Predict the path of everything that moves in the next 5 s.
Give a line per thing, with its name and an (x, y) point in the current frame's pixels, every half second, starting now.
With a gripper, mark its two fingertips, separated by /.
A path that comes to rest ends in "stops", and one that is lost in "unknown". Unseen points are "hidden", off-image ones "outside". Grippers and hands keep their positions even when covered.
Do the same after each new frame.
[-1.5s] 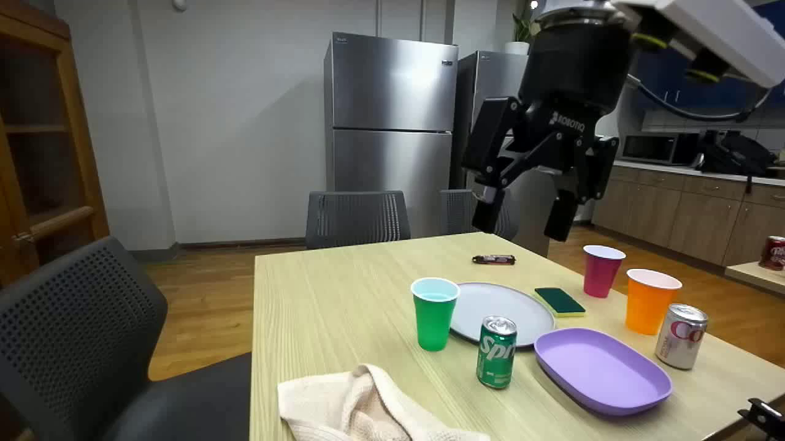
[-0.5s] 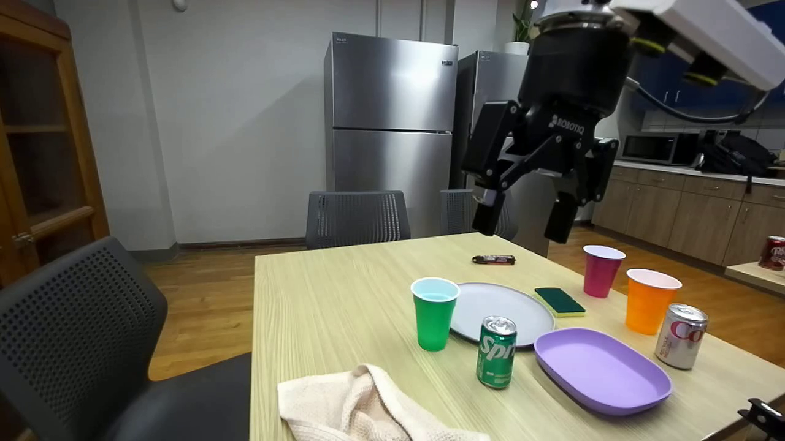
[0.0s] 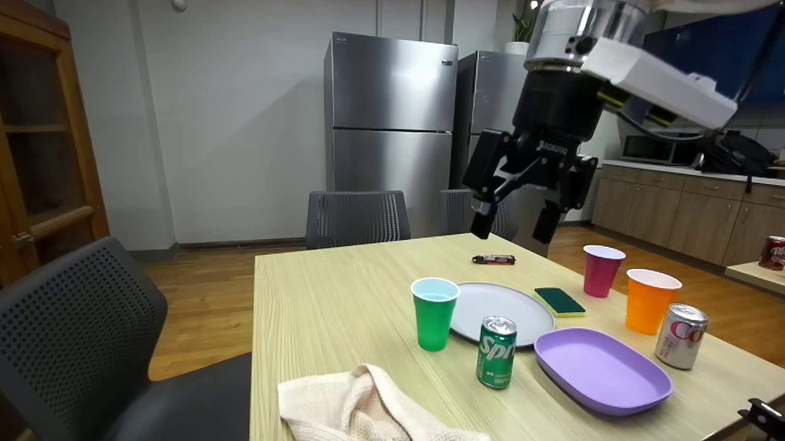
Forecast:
green Sprite can: (495, 353) (495, 353) (495, 353) (495, 353) (495, 353) (495, 353) (495, 353) (494, 348) (492, 342) (492, 335) (518, 330)
gripper: (536, 239)/(482, 237) (522, 258)/(476, 259) (530, 267)/(487, 270) (525, 292)/(484, 299) (521, 309)/(483, 320) (516, 321)/(478, 333) (513, 328)/(476, 341) (508, 331)/(478, 342) (506, 332)/(481, 341) (503, 316)/(478, 325) (520, 302)/(495, 309)

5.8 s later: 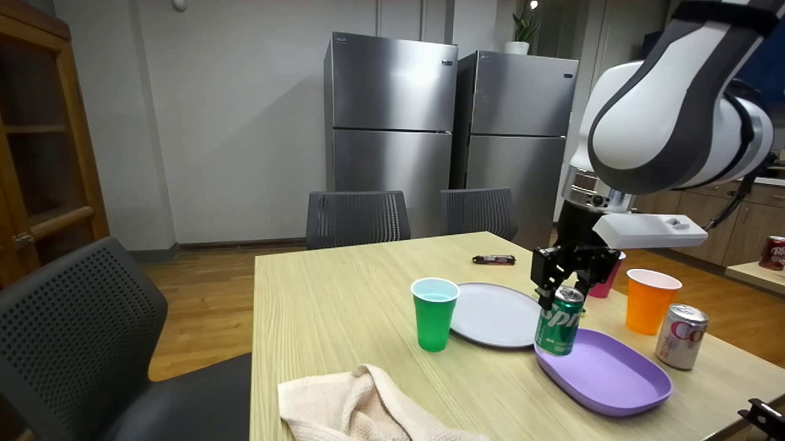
green Sprite can: (559, 321) (572, 328) (585, 336) (589, 352) (591, 360) stops
gripper: (573, 303)/(546, 307) (588, 304)/(561, 308) (597, 317)/(570, 324) (601, 332)/(574, 340) (605, 335)/(573, 344) (610, 316)/(569, 324) (612, 306)/(570, 313) (612, 307)/(570, 314) (625, 306)/(581, 311) (664, 299)/(612, 296) (707, 294)/(648, 287)

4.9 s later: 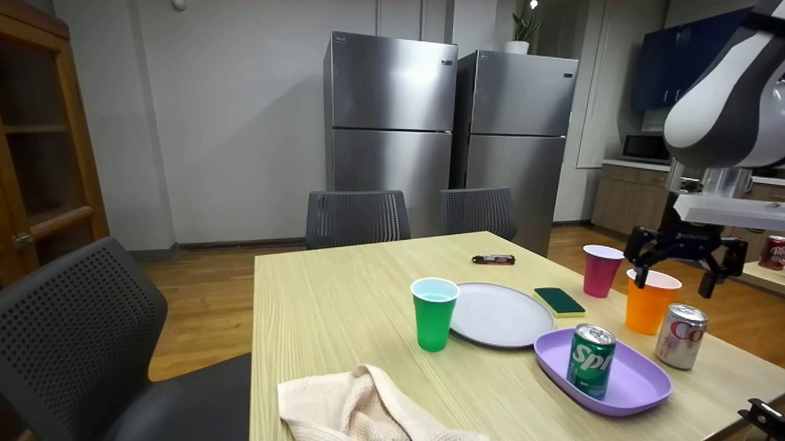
silver Diet Coke can: (681, 337) (681, 337) (681, 337) (680, 337) (679, 337) (679, 337) (672, 333) (657, 322) (634, 309) (618, 298) (612, 304)
gripper: (701, 294)/(643, 288) (735, 297)/(670, 288) (741, 312)/(676, 302) (733, 322)/(669, 311) (723, 326)/(660, 315) (705, 329)/(664, 321) (701, 326)/(661, 319) (680, 315)/(642, 309) (657, 297)/(620, 291) (645, 285)/(608, 279) (636, 294)/(597, 288)

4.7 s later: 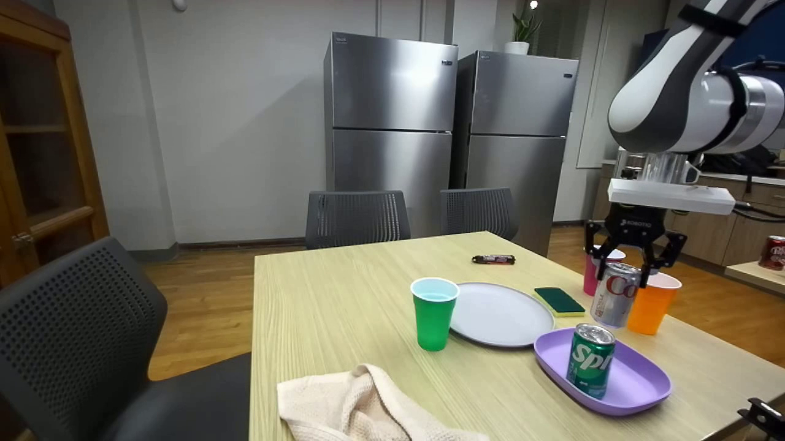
silver Diet Coke can: (616, 295) (609, 311) (602, 330) (597, 337) stops
gripper: (639, 286)/(602, 280) (633, 301)/(595, 295) (629, 326)/(591, 320) (617, 326)/(580, 321) (630, 328)/(575, 321) (634, 316)/(580, 308) (645, 281)/(593, 276) (648, 259)/(601, 258) (640, 260)/(598, 261) stops

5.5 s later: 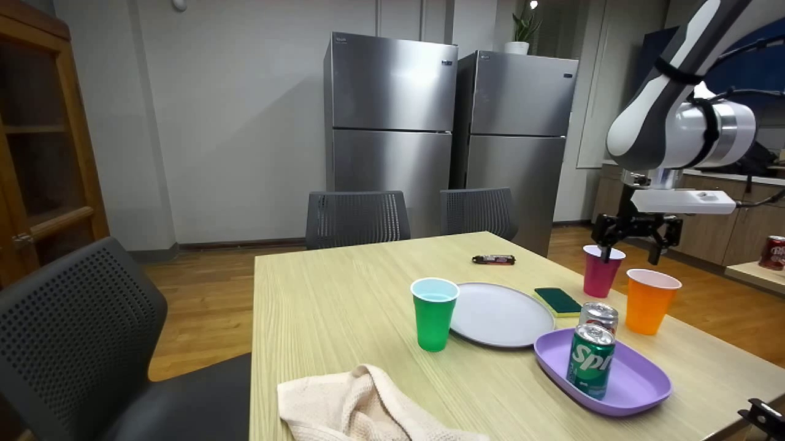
orange plastic cup: (650, 301) (650, 301) (650, 301) (650, 301) (647, 299) (638, 288) (626, 273) (614, 258) (591, 256) (565, 263) (552, 271)
gripper: (650, 263)/(607, 263) (651, 270)/(608, 270) (646, 276)/(604, 276) (639, 281)/(610, 281) (627, 282)/(622, 282) (631, 278)/(629, 278) (619, 255)/(617, 255) (602, 239)/(600, 240) (580, 239)/(578, 239) (552, 246)/(550, 247) (540, 254)/(538, 255)

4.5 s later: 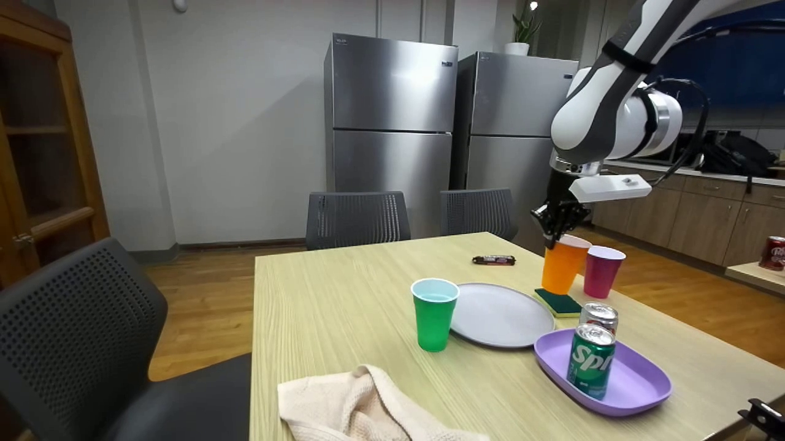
orange plastic cup: (563, 263) (552, 271) (545, 279) (541, 285) (541, 292) (536, 296) stops
gripper: (551, 247)/(549, 247) (539, 255)/(537, 255) (533, 264)/(532, 265) (529, 271)/(527, 271) (528, 277)/(527, 278) (533, 273)/(521, 278) (545, 249)/(515, 258) (566, 229)/(533, 235) (591, 225)/(556, 228) (607, 235)/(570, 235) (613, 246)/(576, 245)

